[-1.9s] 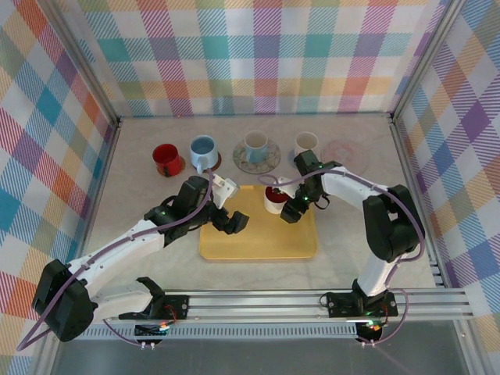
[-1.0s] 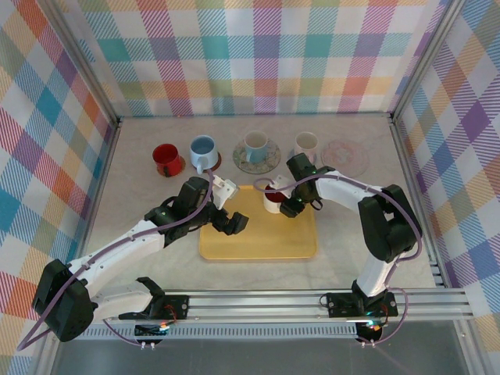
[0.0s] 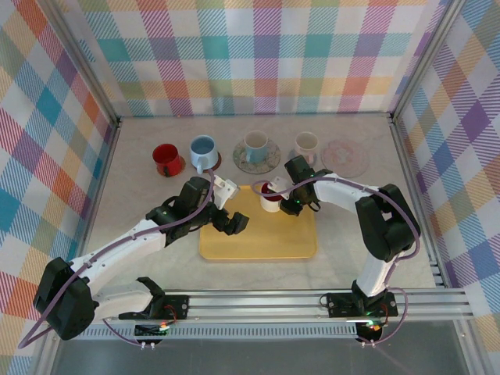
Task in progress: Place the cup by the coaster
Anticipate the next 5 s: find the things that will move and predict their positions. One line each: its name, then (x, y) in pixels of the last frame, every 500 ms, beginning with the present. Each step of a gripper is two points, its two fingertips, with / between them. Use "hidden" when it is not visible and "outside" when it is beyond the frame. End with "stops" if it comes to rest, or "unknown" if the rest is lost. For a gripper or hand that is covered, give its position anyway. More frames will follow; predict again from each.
white cup with red interior: (271, 197) (272, 197) (274, 190) (286, 177) (313, 157) (339, 154) (348, 155) stops
robot's left gripper: (227, 200)/(247, 217) (227, 201)/(247, 218) (226, 198)/(246, 216) (231, 186)/(252, 204) (247, 174)/(266, 193) (253, 171)/(272, 189) (257, 172)/(276, 189) (259, 171)/(278, 187) stops
robot's right gripper: (284, 208)/(286, 205) (284, 208)/(286, 205) (284, 202)/(286, 199) (293, 192)/(297, 189) (318, 174)/(322, 173) (338, 173)/(342, 173) (347, 172)/(351, 173) (345, 168)/(349, 168) (346, 170)/(350, 170) (344, 169)/(352, 169) (343, 162)/(356, 163)

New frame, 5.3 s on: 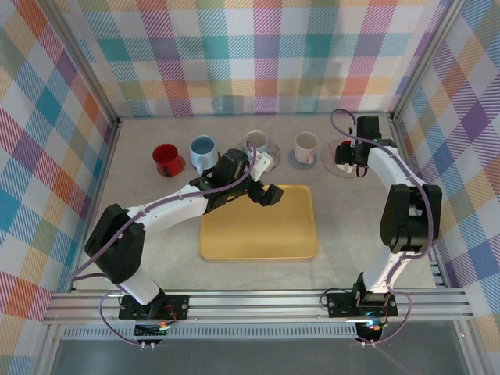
robot's left gripper: (263, 173)/(282, 190) (254, 159)/(276, 177) (215, 152)/(244, 166) (165, 182)/(198, 183) (144, 199)/(176, 194) (144, 198)/(174, 192) (148, 195)/(176, 188) (152, 189)/(180, 185) (157, 187)/(184, 184) stops
robot's right gripper: (340, 157)/(357, 159) (327, 151)/(355, 151) (321, 170)/(347, 165) (323, 184)/(349, 180) (330, 190)/(357, 189) (334, 191)/(361, 193) (335, 186)/(362, 188) (331, 184)/(357, 184) (328, 181)/(353, 181) stops

